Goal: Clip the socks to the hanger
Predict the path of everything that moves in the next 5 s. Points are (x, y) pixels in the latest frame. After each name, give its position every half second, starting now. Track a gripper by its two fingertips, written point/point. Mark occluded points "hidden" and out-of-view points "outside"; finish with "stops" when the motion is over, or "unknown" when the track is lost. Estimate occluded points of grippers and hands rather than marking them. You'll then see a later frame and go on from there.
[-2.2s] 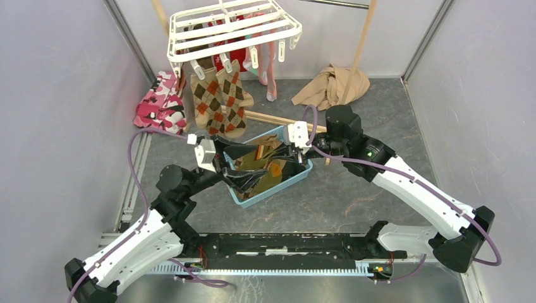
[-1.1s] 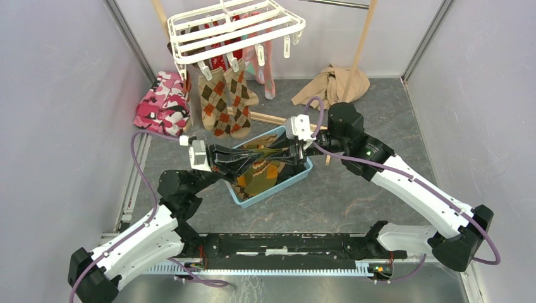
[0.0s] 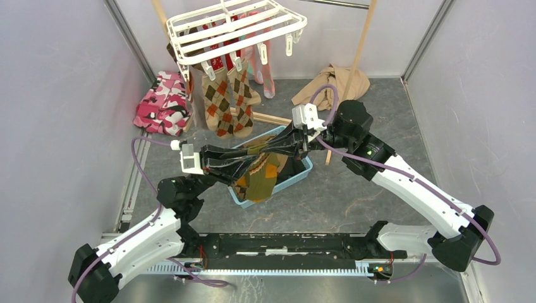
olive and orange striped sock: (260, 172) (257, 169) (254, 167) (253, 165) (252, 164) (253, 164) (253, 164) (253, 162) (254, 154) (255, 137) (250, 126)
robot's left gripper: (257, 149)/(258, 153) (256, 147)/(257, 150) (254, 147)/(254, 147) (252, 145)/(252, 145) (255, 141)/(255, 141) (256, 141)/(256, 141) (257, 140)/(257, 140) (256, 138)/(256, 138) (258, 130)/(258, 130) (259, 103)/(259, 103) (251, 92)/(251, 92)
robot's right gripper: (260, 148)/(260, 148) (260, 148)/(260, 148) (263, 154)/(261, 132) (279, 100)/(291, 71) (268, 80)/(277, 59) (265, 63)/(273, 50) (258, 54)/(265, 46) (254, 51)/(260, 45) (257, 48)/(261, 42) (262, 46)/(267, 40) (267, 45)/(271, 39)

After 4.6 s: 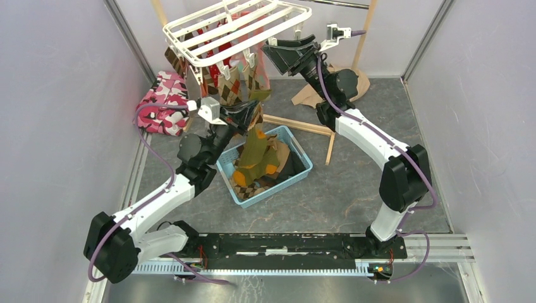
olive and orange striped sock: (255, 132) (249, 125) (248, 124) (247, 123) (247, 123) (247, 123) (247, 122) (251, 117) (257, 109) (259, 104) (259, 99)
robot's left gripper: (256, 98)/(256, 98) (250, 92)/(250, 92) (247, 91)/(247, 91) (247, 90)/(247, 90) (246, 90)/(246, 90) (245, 90)/(245, 90) (244, 89)/(244, 89) (251, 83)/(251, 83) (259, 76)/(259, 76) (262, 70)/(262, 70) (264, 65)/(264, 65)

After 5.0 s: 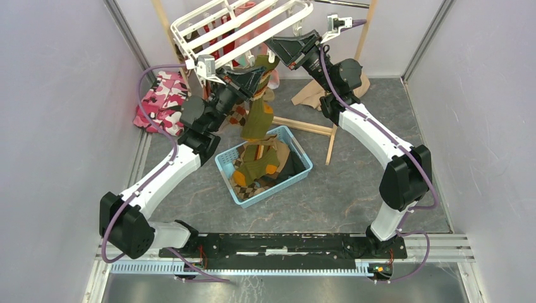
white clip hanger: (240, 27) (240, 27) (238, 28) (234, 32) (230, 34) (226, 34) (224, 32) (225, 32) (226, 33) stops
olive and orange striped sock: (259, 99) (260, 98) (268, 95) (271, 91) (260, 95) (249, 101) (241, 106) (243, 102) (247, 102) (250, 99) (254, 99)
robot's left gripper: (264, 65)/(264, 65) (264, 64)/(264, 64) (261, 64)/(267, 66) (242, 75)/(258, 81) (234, 120)/(249, 129) (240, 165)/(251, 166) (250, 172)/(264, 173) (261, 164)/(270, 165) (267, 167)/(271, 168) (268, 159)/(268, 159) (261, 157)/(261, 157)
robot's right gripper: (267, 38)/(268, 38) (267, 39)/(268, 38) (266, 46)/(270, 42) (276, 60)/(287, 50) (288, 96)/(303, 80) (296, 139)/(312, 123) (293, 148)/(308, 134) (292, 150)/(305, 136) (291, 150)/(305, 136) (291, 151)/(304, 137) (283, 145)/(294, 145)

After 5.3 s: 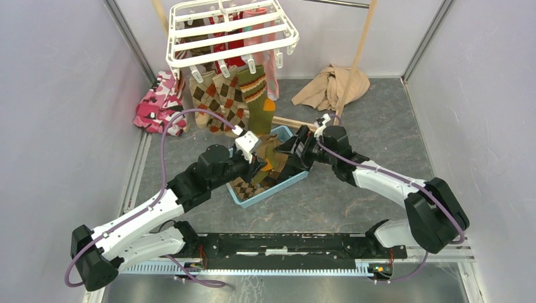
olive and orange striped sock: (263, 162) (266, 167) (266, 170) (260, 167) (259, 159) (260, 157) (260, 156) (260, 154) (265, 151) (278, 145) (276, 154)
robot's left gripper: (266, 162)/(266, 162) (270, 166)/(270, 166) (269, 169)/(269, 169) (260, 162)/(260, 162) (259, 147)/(259, 147) (262, 145)/(262, 145) (259, 142)/(259, 142) (260, 142)/(260, 142) (259, 147)/(260, 147) (249, 151)/(261, 153) (254, 154)/(257, 146)
robot's right gripper: (275, 149)/(286, 161) (267, 154)/(276, 167) (267, 152)/(267, 153) (271, 142)/(281, 138) (276, 159)/(286, 141) (269, 159)/(279, 142) (269, 160)/(279, 142) (269, 149)/(273, 144) (276, 137)/(276, 137) (282, 129)/(282, 129) (283, 132)/(283, 132)

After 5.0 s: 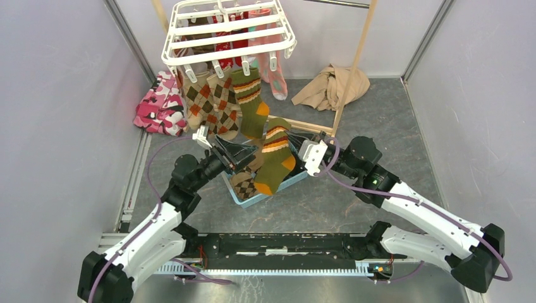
olive and orange striped sock: (275, 156) (279, 150) (271, 160) (263, 163) (256, 162) (251, 158) (251, 158) (252, 160) (250, 163) (252, 161) (257, 164)
robot's left gripper: (255, 155)/(257, 147) (265, 150)/(263, 140) (267, 138)/(267, 137) (262, 140)/(262, 140) (252, 151)/(252, 151) (247, 148)/(247, 148) (245, 139)/(245, 139) (249, 143)/(249, 143) (248, 145)/(248, 145) (247, 146)/(247, 146) (244, 147)/(252, 169)
robot's right gripper: (283, 132)/(283, 132) (279, 136)/(279, 136) (278, 139)/(278, 139) (281, 151)/(287, 134) (267, 163)/(276, 139) (270, 158)/(276, 138) (263, 153)/(260, 143) (260, 142)/(254, 134) (255, 144)/(253, 138) (256, 142)/(256, 142) (259, 143)/(259, 143)

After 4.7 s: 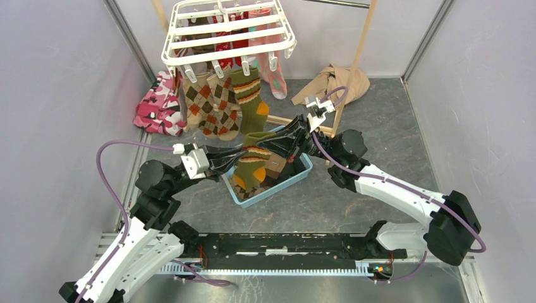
olive and orange striped sock: (253, 161) (261, 166) (263, 168) (262, 169) (261, 169) (257, 167) (254, 165) (256, 153) (258, 146) stops
robot's left gripper: (247, 146)/(248, 148) (246, 147)/(253, 168) (256, 149)/(258, 154) (253, 147)/(257, 159) (252, 144)/(254, 153) (255, 147)/(255, 147) (247, 143)/(247, 143) (255, 129)/(255, 129) (258, 122)/(258, 122) stops
robot's right gripper: (257, 141)/(257, 141) (259, 147)/(259, 147) (260, 151)/(260, 151) (260, 150)/(260, 150) (260, 150)/(260, 150) (259, 150)/(259, 150) (270, 141)/(277, 114) (286, 84)/(295, 61) (279, 71)/(284, 53) (269, 67)/(274, 51) (263, 63)/(268, 48)

